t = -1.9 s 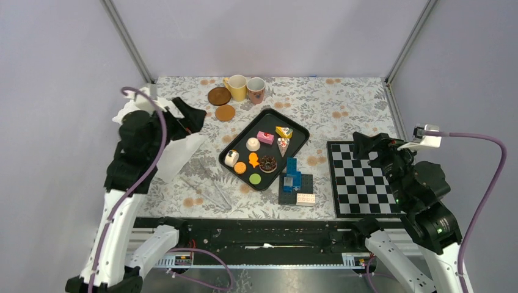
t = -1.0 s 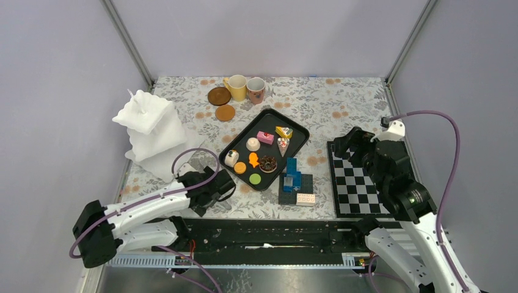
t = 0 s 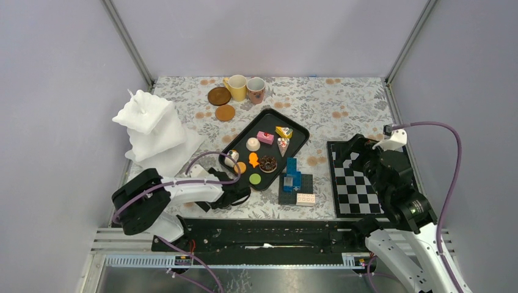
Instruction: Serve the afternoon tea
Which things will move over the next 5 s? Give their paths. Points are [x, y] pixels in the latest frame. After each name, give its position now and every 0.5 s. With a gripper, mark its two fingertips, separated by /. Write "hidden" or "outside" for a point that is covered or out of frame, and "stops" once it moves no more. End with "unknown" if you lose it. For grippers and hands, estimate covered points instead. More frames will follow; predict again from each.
metal serving tongs: [207, 186] hidden hidden hidden [217, 152] [219, 155] [222, 158] stops
robot's left gripper: [202, 199]/[216, 184] [202, 196]/[214, 183] [208, 192]/[219, 182] [209, 184]/[223, 175] [212, 159]/[229, 159] [212, 156]/[226, 158] [215, 157]/[227, 160] [216, 163]/[228, 165] stops

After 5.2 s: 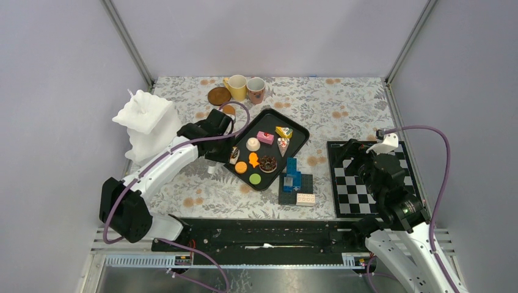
metal serving tongs: [223, 160] [211, 142] [206, 139] [200, 141] [195, 143] [190, 146] [192, 145] [195, 143] [206, 143] [237, 144] [242, 147]
robot's left gripper: [220, 160]/[228, 161] [205, 146]/[214, 146] [200, 141]/[208, 139] [195, 147]/[203, 144] [191, 147]/[198, 143] [185, 147]/[192, 144] [184, 149]/[193, 144] [184, 147]/[194, 143] [205, 148]/[216, 146] [232, 145]/[243, 144] [241, 151]/[253, 153]

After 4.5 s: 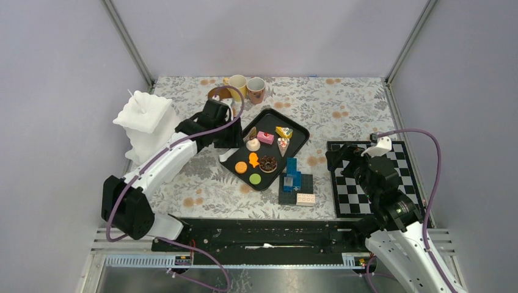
metal serving tongs: [238, 144] [242, 148] [245, 151] [246, 149] [245, 146] [242, 141] [227, 136] [207, 139] [198, 140] [193, 143] [187, 147]
round pale pink pastry: [253, 144] [253, 144] [253, 144] hidden hidden hidden hidden hidden [191, 124] hidden hidden
robot's left gripper: [232, 145]/[244, 145] [241, 151]/[253, 153] [238, 149]/[250, 152] [239, 149]/[251, 151] [241, 149]/[251, 152] [237, 143]/[247, 145] [219, 141]/[230, 141] [202, 145]/[212, 143] [195, 144]/[205, 142] [192, 147]/[201, 144] [186, 152]/[195, 148]

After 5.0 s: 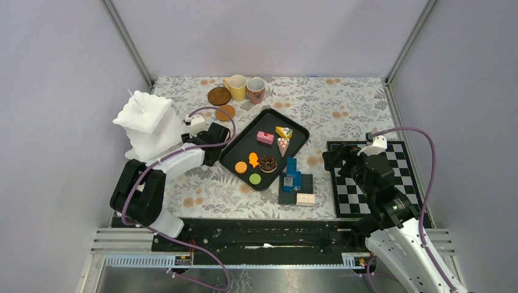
metal serving tongs: [186, 147] [185, 147] [184, 146] [195, 143] [226, 145] [249, 147] [257, 144] [261, 145] [265, 145] stops
robot's left gripper: [186, 151]/[194, 148] [185, 150]/[194, 146] [185, 150]/[195, 145] [196, 148]/[207, 144] [226, 146]/[239, 145] [246, 150]/[257, 146] [257, 150]/[265, 142] [259, 154]/[267, 145] [263, 152]/[270, 143] stops

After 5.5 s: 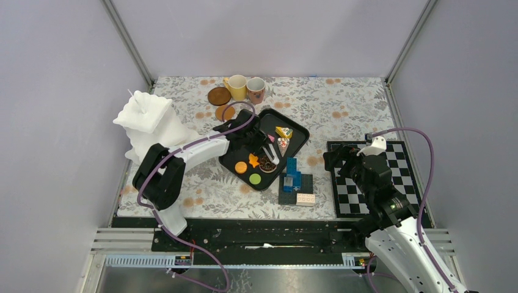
metal serving tongs: [268, 146] [261, 145] [254, 144] [241, 145] [220, 147] [208, 151] [198, 159] [193, 165] [192, 166] [197, 159] [217, 148]
pink rectangular cake: [266, 138] [262, 135] [258, 133] [255, 131] hidden [202, 134] [187, 147] [181, 154] [180, 155] [180, 155] hidden
robot's left gripper: [267, 149]/[272, 143] [265, 148]/[270, 143] [259, 147]/[265, 143] [236, 143]/[244, 141] [214, 151]/[221, 152] [205, 150]/[212, 152] [195, 155]/[201, 157] [190, 161]/[196, 164] [189, 161]/[197, 164] [195, 155]/[204, 158] [206, 151]/[216, 153]

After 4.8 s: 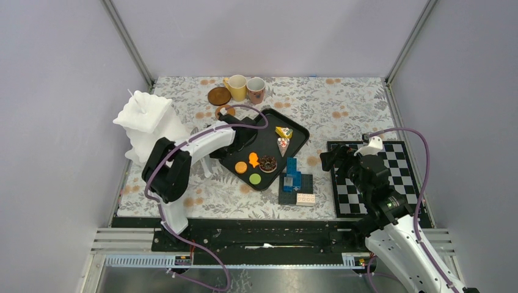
metal serving tongs: [204, 152] [232, 143] [249, 164] [253, 170] [255, 172] [256, 170] [256, 168] [249, 150] [197, 123] hidden hidden
chocolate donut: [268, 164] [268, 164] [268, 164] [268, 164] [268, 164] [268, 164] [268, 162] [257, 145] hidden hidden hidden
robot's left gripper: [197, 152]/[206, 155] [229, 142]/[240, 142] [247, 167]/[258, 168] [247, 172]/[259, 174] [247, 174]/[260, 177] [249, 171]/[263, 175] [250, 169]/[262, 173] [243, 154]/[254, 157] [197, 128]/[210, 125] [183, 126]/[195, 121] [169, 129]/[180, 123]

